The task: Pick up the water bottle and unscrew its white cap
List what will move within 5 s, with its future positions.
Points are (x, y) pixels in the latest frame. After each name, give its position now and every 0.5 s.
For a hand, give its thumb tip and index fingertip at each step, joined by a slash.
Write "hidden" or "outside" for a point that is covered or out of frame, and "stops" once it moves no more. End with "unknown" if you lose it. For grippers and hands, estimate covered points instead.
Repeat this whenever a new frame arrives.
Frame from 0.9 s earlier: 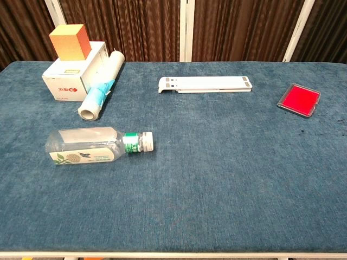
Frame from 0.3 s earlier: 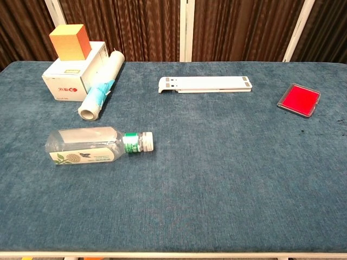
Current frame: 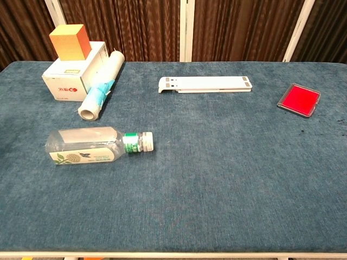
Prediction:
clear plastic bottle with green label: (95, 145) (95, 145) (95, 145) (97, 145) (124, 124) (149, 105) (156, 98) stops
white bottle cap: (149, 141) (149, 141) (149, 141) (150, 138) (180, 104) (210, 74) (219, 63) (219, 62) (219, 66) (221, 65) (220, 64)
left robot hand: outside (59, 139)/(92, 89) (74, 161)/(101, 118) (81, 161)/(97, 129) (104, 145)/(118, 106) (126, 132)/(139, 85) (133, 126)/(144, 78) stops
right robot hand: outside outside outside outside outside (293, 85)/(249, 45) (264, 94)/(223, 53) (256, 95)/(213, 52) (255, 96)/(207, 52) (256, 91)/(208, 46) (256, 93)/(209, 49)

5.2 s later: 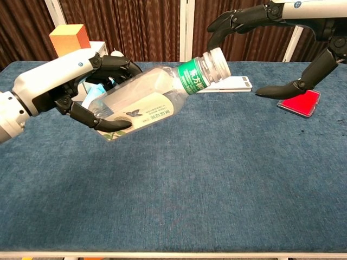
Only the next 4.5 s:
clear plastic bottle with green label: (156, 97) (157, 94) (163, 76) (161, 80) (158, 81) (147, 97) (118, 131) (110, 140) stops
white bottle cap: (220, 63) (222, 60) (228, 30) (226, 34) (225, 31) (234, 37) (269, 69) (262, 116) (249, 136) (248, 128)
left robot hand: (132, 124)/(144, 76) (133, 122)/(145, 74) (138, 109)/(146, 57) (136, 112)/(145, 61) (134, 114)/(142, 62) (124, 124)/(136, 76) (97, 148)/(119, 107) (81, 144)/(105, 95) outside outside
right robot hand: (256, 93)/(209, 50) (253, 79)/(207, 31) (232, 67)/(195, 21) (228, 52)/(198, 21) (229, 49)/(207, 25) (244, 51)/(221, 30) (279, 81)/(257, 63) (271, 120)/(252, 104) (293, 120)/(272, 94) (340, 95)/(318, 50)

